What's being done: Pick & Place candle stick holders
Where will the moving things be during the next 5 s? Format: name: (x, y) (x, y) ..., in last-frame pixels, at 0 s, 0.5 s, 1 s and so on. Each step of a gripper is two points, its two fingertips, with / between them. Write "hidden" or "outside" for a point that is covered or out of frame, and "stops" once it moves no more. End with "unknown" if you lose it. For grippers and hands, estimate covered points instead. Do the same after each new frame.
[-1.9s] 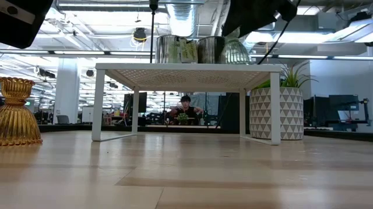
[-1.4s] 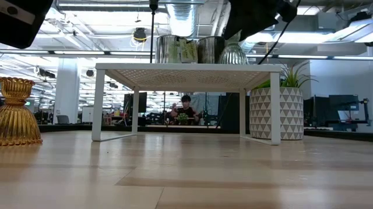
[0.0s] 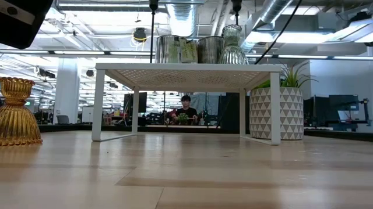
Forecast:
amber ribbed glass candlestick holder: (15, 114) (15, 114) (15, 114) (20, 115) (33, 115) (46, 115) (59, 116) (72, 116) (72, 116) (81, 116) (88, 116)
black gripper finger cover: (20, 20) hidden hidden hidden hidden hidden (17, 79) (32, 75) (32, 93) (44, 85) (49, 79)
robot's left gripper: outside outside outside outside outside (3, 107)/(3, 107) (40, 91)/(40, 91) (72, 87)/(72, 87) (66, 103)/(66, 103) (79, 90)/(79, 90) (85, 90)/(85, 90)
robot's right gripper: outside outside outside outside/(219, 19) outside/(216, 18) outside/(216, 19) outside/(217, 18) outside/(220, 13) stops

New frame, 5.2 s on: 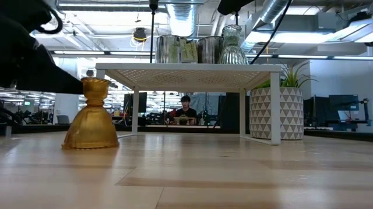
amber ribbed glass candlestick holder: (93, 116) (96, 116) (96, 116) (96, 116) (96, 116) (96, 116) (96, 116) (96, 116) (96, 116) (103, 117) (107, 117)
black gripper finger cover: (48, 74) (9, 96) (9, 91) (9, 89) (8, 89) (7, 90) (6, 92) (5, 93) (24, 88) (38, 92) (59, 91)
robot's left gripper: (91, 84)/(91, 84) (37, 97)/(37, 97) (34, 91)/(33, 91) (33, 90)/(33, 90) (33, 88)/(33, 88) (28, 90)/(28, 90) (27, 90)/(27, 90) (25, 91)/(25, 91) (57, 94)/(56, 94) (88, 105)/(81, 107) (98, 96)/(92, 100)
robot's right gripper: outside/(222, 11) outside/(218, 9) outside outside outside outside outside outside outside outside outside

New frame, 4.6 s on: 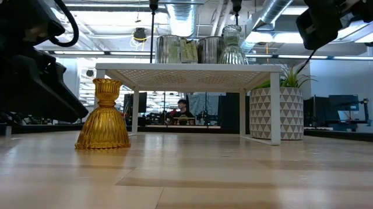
amber ribbed glass candlestick holder: (104, 117) (108, 117) (112, 117) (112, 116) (93, 112) (74, 108) (80, 43) (123, 0) (138, 9) (135, 32) (132, 45)
black gripper finger cover: (41, 93) (64, 90) (87, 88) (101, 85) (82, 80) (62, 75) (41, 29) hidden hidden (122, 20) (122, 26)
robot's left gripper: (88, 105)/(80, 107) (102, 96)/(99, 100) (122, 101)/(129, 98) (127, 101)/(135, 96) (127, 103)/(131, 99) (108, 97)/(106, 92) (95, 7)/outside outside outside (145, 21)/(150, 15) (138, 39)/(144, 34)

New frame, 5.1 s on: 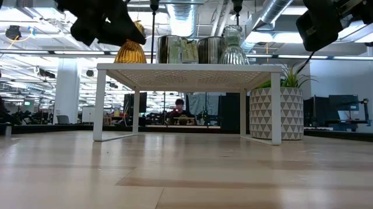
amber ribbed glass candlestick holder: (131, 46) (135, 46) (139, 47) (139, 47) (140, 47) (140, 47) stops
black gripper finger cover: (121, 28) (125, 27) (128, 29) (133, 23) (138, 17) (141, 13) hidden hidden hidden (136, 20) (137, 20)
robot's left gripper: (137, 43)/(143, 39) (141, 42)/(147, 37) (144, 44)/(149, 39) (144, 43)/(150, 37) (144, 42)/(152, 34) (154, 24)/(163, 12) (158, 4)/outside outside outside (155, 18)/(155, 18) (160, 30)/(160, 30)

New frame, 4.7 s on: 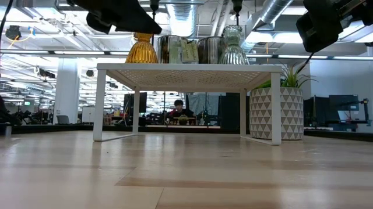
black gripper finger cover: (136, 20) (138, 21) (141, 22) (143, 22) hidden hidden hidden (129, 4) (107, 3) (79, 5) (61, 67)
robot's left gripper: (158, 25)/(158, 25) (160, 30)/(160, 30) (162, 34)/(162, 34) (158, 10)/(158, 10) outside outside outside outside outside outside outside
robot's right gripper: outside/(309, 1) outside/(309, 1) outside/(309, 1) outside/(309, 2) outside outside outside outside outside outside outside

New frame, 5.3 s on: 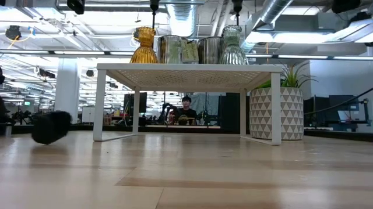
black gripper finger cover: (51, 128) (13, 134) stops
robot's left gripper: outside outside (98, 0)/outside (99, 6)/(98, 6) (100, 24)/(100, 24) (96, 50)/(95, 49) (95, 55)/(94, 55) stops
robot's right gripper: outside outside outside outside outside/(365, 7) stops

